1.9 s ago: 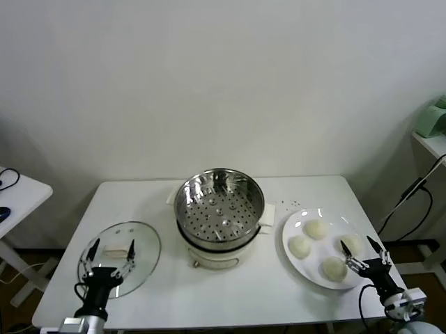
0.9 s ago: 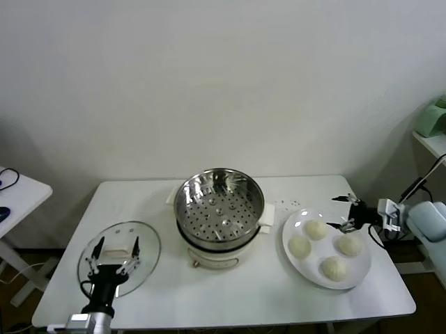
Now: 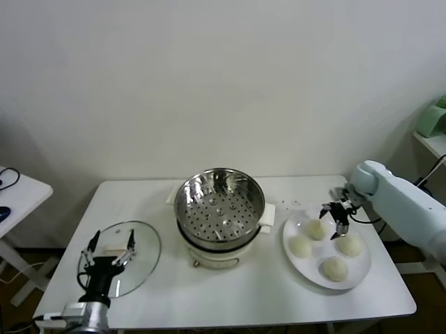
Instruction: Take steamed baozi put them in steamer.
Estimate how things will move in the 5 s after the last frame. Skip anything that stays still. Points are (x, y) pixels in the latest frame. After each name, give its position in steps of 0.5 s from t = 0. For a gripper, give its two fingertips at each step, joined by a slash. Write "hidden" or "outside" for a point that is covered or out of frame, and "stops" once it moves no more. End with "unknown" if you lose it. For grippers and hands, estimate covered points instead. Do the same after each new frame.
white baozi: (316, 229) (316, 229) (316, 229) (316, 228) (311, 218) (292, 181) (259, 172) (232, 180) (229, 186) (225, 192) (225, 192)
robot's left gripper: (97, 234)/(130, 232) (97, 233)/(130, 232) (96, 235)/(129, 233) (97, 235)/(129, 234) (96, 235)/(128, 233) (98, 237)/(131, 235) (96, 239)/(129, 236) (89, 242)/(122, 238) stops
robot's right gripper: (318, 217)/(328, 239) (313, 218)/(323, 239) (313, 219)/(322, 240) (312, 221)/(321, 239) (310, 207)/(320, 225) (282, 163)/(298, 179) (236, 168)/(257, 176) (213, 185)/(234, 189) (213, 191)/(233, 194) (212, 190)/(236, 194) (225, 172)/(250, 181)

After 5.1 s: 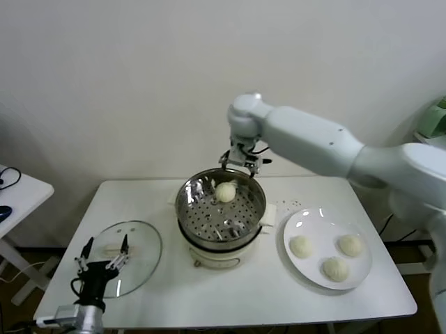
white baozi: (300, 246) (300, 246) (300, 246) (300, 246) (300, 246) (300, 243) (300, 237) (295, 212) (267, 174) (224, 173) (203, 191)
robot's left gripper: (90, 241)/(123, 237) (91, 241)/(124, 238) (91, 244)/(125, 241) (91, 247)/(124, 244) (93, 248)/(125, 245) (92, 247)/(125, 244) (92, 246)/(125, 243) (95, 245)/(127, 241) (101, 239)/(134, 237) (108, 231)/(142, 230) (109, 231)/(142, 230)
robot's right gripper: (234, 168)/(258, 180) (288, 188)/(302, 211) (310, 227)/(321, 252) (301, 234)/(309, 258) (296, 235)/(303, 258) (296, 238)/(302, 258) (297, 236)/(303, 254) (292, 199)/(295, 216) (261, 157)/(262, 174) (210, 171)/(212, 188) (198, 193)/(201, 210)

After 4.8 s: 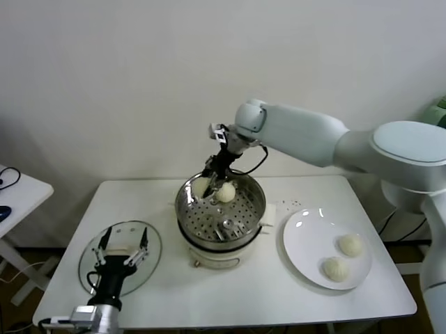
white baozi: (203, 187) (203, 197) (203, 206) (203, 213) stops
robot's left gripper: (109, 230)/(143, 230) (107, 233)/(141, 232) (106, 235)/(140, 234) (105, 234)/(139, 233) (106, 230)/(139, 229) (101, 229)/(135, 227) (98, 230)/(132, 227) (99, 234)/(133, 231) (100, 234)/(133, 232) stops
robot's right gripper: (199, 185)/(202, 202) (199, 199)/(202, 216) (199, 204)/(203, 221) (198, 203)/(204, 224) (212, 189)/(220, 210) (275, 182)/(289, 205) (319, 222)/(335, 247) (331, 248)/(347, 275) (329, 256)/(345, 281) (328, 258)/(343, 283) (328, 260)/(341, 281)

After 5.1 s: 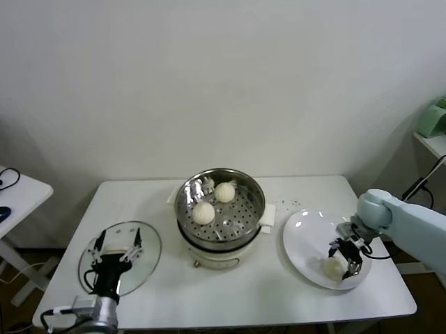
white baozi: (334, 269) (327, 253) (312, 212) (282, 187) (242, 203) (225, 220) (224, 228) (227, 229) stops
robot's left gripper: (103, 233)/(136, 230) (104, 233)/(137, 231) (105, 234)/(138, 232) (106, 238)/(139, 236) (113, 237)/(145, 237) (122, 239)/(153, 240) (125, 240)/(157, 242) (127, 241)/(157, 242) (127, 242)/(158, 243) (122, 239)/(153, 241) (118, 232)/(149, 233)
robot's right gripper: (328, 260)/(341, 281) (322, 253)/(336, 272) (301, 197)/(319, 214) (268, 183)/(290, 192) (226, 204)/(248, 205) (212, 224)/(234, 222) (212, 233)/(234, 230) (215, 235)/(238, 233) (212, 234)/(240, 231) (225, 208)/(254, 211) (280, 174)/(301, 195)

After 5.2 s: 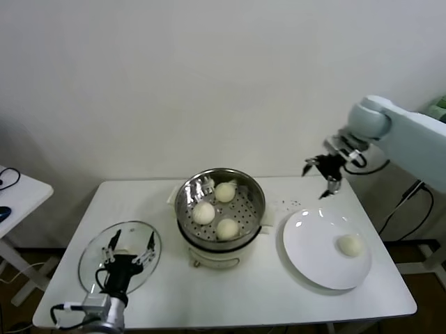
white baozi: (350, 245) (350, 245) (350, 245) (350, 245) (350, 244) (349, 242) (349, 241) (334, 208) (295, 168) (252, 166) (241, 195)
robot's left gripper: (118, 233)/(150, 234) (119, 231)/(152, 232) (116, 233)/(148, 234) (117, 235)/(149, 235) (116, 235)/(148, 235) (114, 232)/(146, 231) (114, 233)/(146, 233) (119, 232)/(151, 233) (127, 229)/(158, 231) (137, 227)/(168, 230) (138, 229)/(168, 232)
robot's right gripper: (306, 180)/(321, 203) (351, 211)/(360, 236) (352, 226)/(362, 250) (350, 232)/(361, 256) (345, 234)/(356, 257) (343, 237)/(353, 258) (343, 233)/(352, 253) (331, 206)/(337, 224) (293, 159)/(296, 176) (249, 162)/(252, 179) (238, 191)/(242, 207)

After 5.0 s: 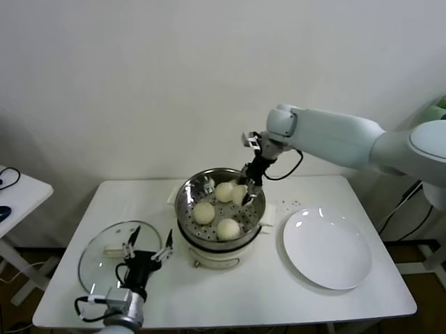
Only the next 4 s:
white baozi: (241, 195) (243, 206) stops
robot's left gripper: (138, 229)/(168, 232) (137, 231)/(167, 233) (138, 232)/(168, 234) (138, 232)/(168, 234) (137, 231)/(168, 233) (129, 228)/(160, 230) (124, 224)/(155, 226) (115, 220)/(149, 223) (110, 219)/(143, 221)
robot's right gripper: (238, 191)/(242, 207) (240, 202)/(244, 217) (244, 203)/(247, 218) (241, 199)/(246, 220) (237, 187)/(243, 208) (234, 170)/(239, 194) (255, 155)/(249, 179) (284, 151)/(267, 171) (312, 186)/(288, 197)

